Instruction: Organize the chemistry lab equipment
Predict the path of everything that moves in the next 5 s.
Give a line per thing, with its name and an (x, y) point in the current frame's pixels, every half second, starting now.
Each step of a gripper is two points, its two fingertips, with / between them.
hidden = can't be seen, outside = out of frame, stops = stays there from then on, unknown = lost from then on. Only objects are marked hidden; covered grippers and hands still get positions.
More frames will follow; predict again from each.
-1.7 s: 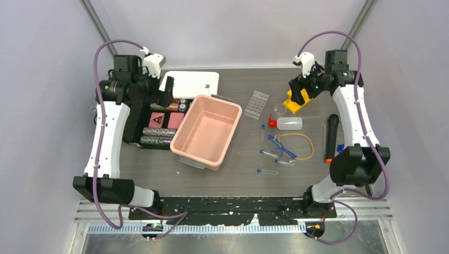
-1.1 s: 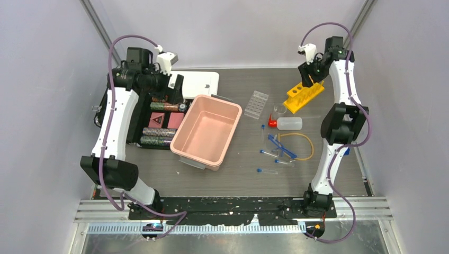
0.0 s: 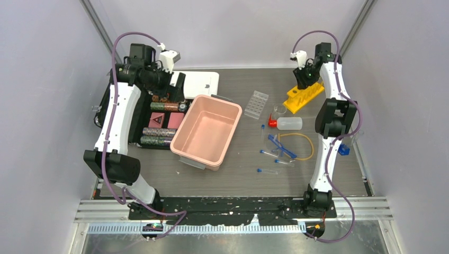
long glass test tube: (306, 117) (306, 117) (306, 117) (306, 117) (306, 117) hidden (306, 117) (306, 117) (306, 117) (303, 103) (283, 79)
robot's left gripper: (166, 91)/(185, 99) (166, 91)/(184, 99) (165, 93)/(184, 100) (166, 95)/(184, 102) (172, 95)/(189, 102) (184, 99)/(196, 112) (187, 98)/(197, 114) (189, 95)/(198, 110) (188, 95)/(198, 110) (187, 92)/(197, 107) (193, 74)/(205, 87)
robot's right gripper: (299, 89)/(303, 85) (299, 88)/(300, 87) (299, 87)/(302, 87) (296, 84)/(304, 83) (293, 87)/(311, 77) (303, 133)/(312, 118) (316, 115)/(318, 104) (311, 119)/(310, 110) (308, 120)/(307, 117) (313, 115)/(313, 112) (290, 79)/(291, 76)

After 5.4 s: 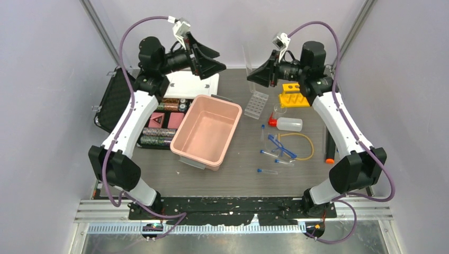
long glass test tube: (248, 69) (239, 67) (238, 73) (235, 85) (233, 92) (251, 84) (284, 71) (303, 71) (305, 75) (304, 76) (301, 80)
robot's left gripper: (219, 54)/(226, 65) (236, 58)/(240, 63) (242, 64)/(242, 65) (239, 81)/(239, 83) (241, 94)/(241, 97) (240, 96)/(240, 99) (219, 78)/(229, 94) (203, 71)/(218, 84) stops
robot's right gripper: (249, 77)/(250, 75) (237, 77)/(238, 75) (236, 82)/(237, 80) (242, 75)/(250, 60) (235, 82)/(240, 72) (237, 83)/(238, 80) (279, 55)/(282, 53) (312, 54)/(316, 53) (309, 59)/(313, 59) (306, 61)/(310, 61) (302, 67)/(305, 66)

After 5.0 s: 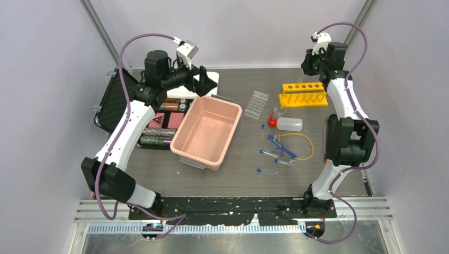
robot's left gripper: (201, 72)/(217, 83) (201, 72)/(216, 83) (201, 72)/(216, 84) (199, 74)/(215, 86) (199, 87)/(214, 97) (199, 89)/(214, 99) stops
robot's right gripper: (302, 66)/(306, 65) (300, 72)/(303, 72) (294, 75)/(309, 73) (318, 81)/(337, 77) (319, 137)/(326, 135) (319, 143)/(326, 141) (313, 144)/(327, 141) (309, 144)/(324, 141) (311, 143)/(321, 142) (314, 140)/(322, 140) (317, 137)/(326, 137)

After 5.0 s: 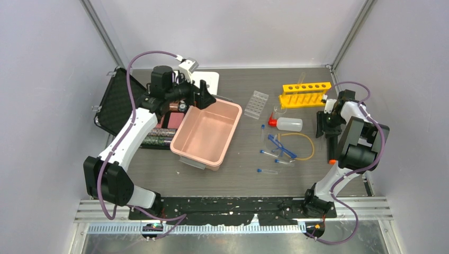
long glass test tube: (321, 138) (322, 138) (315, 137) (279, 99) (243, 126) (238, 129) (234, 99) (236, 83) (236, 77) (240, 80) (272, 75)
robot's left gripper: (201, 91)/(216, 99) (201, 91)/(216, 99) (201, 88)/(216, 98) (226, 90)/(223, 114) (238, 109)/(231, 123) (233, 118)/(232, 120) (227, 100)/(227, 102) (231, 87)/(232, 89) (233, 90)/(234, 92) (231, 83)/(238, 101) (213, 81)/(226, 99)
robot's right gripper: (317, 137)/(326, 137) (321, 137)/(326, 138) (315, 136)/(317, 136) (275, 101)/(276, 100) (239, 124)/(239, 124) (233, 126)/(234, 126) (253, 78)/(260, 71) (243, 75)/(249, 69) (242, 72)/(244, 70) (246, 72)/(247, 70) (312, 69)/(316, 68)

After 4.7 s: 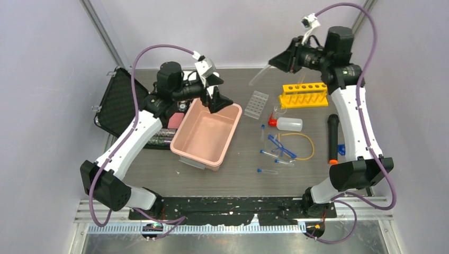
long glass test tube: (262, 74) (281, 75) (299, 77) (315, 79) (313, 81) (312, 83) stops
robot's left gripper: (223, 82)/(233, 101) (212, 81)/(225, 100) (212, 81)/(225, 99) (213, 81)/(226, 99) (214, 80)/(227, 98) (215, 77)/(228, 95) (215, 78)/(228, 96) (214, 79)/(227, 96) (212, 76)/(226, 92) (209, 85)/(223, 99) (205, 94)/(219, 105)
robot's right gripper: (271, 62)/(273, 61) (321, 75)/(325, 75) (319, 73)/(322, 73) (318, 72)/(322, 71) (315, 77)/(318, 77) (311, 81)/(315, 80) (308, 87)/(313, 87) (304, 87)/(319, 86) (307, 76)/(326, 72) (270, 101)/(282, 89) (261, 118)/(266, 114)

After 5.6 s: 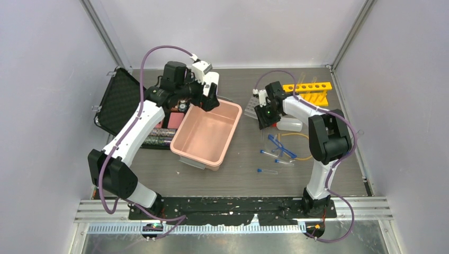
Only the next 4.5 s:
small blue-capped tube: (262, 133) (262, 128) (259, 110) (240, 81) (236, 86) (235, 92) (234, 97) (246, 94) (256, 92) (250, 87)
robot's left gripper: (203, 93)/(219, 103) (203, 92)/(219, 102) (209, 86)/(223, 98) (230, 78)/(242, 88) (238, 86)/(239, 87) (236, 95)/(237, 95) (238, 99)/(239, 100) (221, 85)/(233, 101) (205, 81)/(219, 92) (210, 83)/(223, 97)
robot's right gripper: (261, 129)/(267, 126) (260, 128)/(261, 127) (258, 98)/(259, 98) (239, 72)/(240, 72) (235, 77)/(236, 76) (237, 84)/(241, 81) (234, 91)/(237, 89) (249, 80)/(250, 79) (257, 84)/(258, 83) (251, 81)/(252, 80)

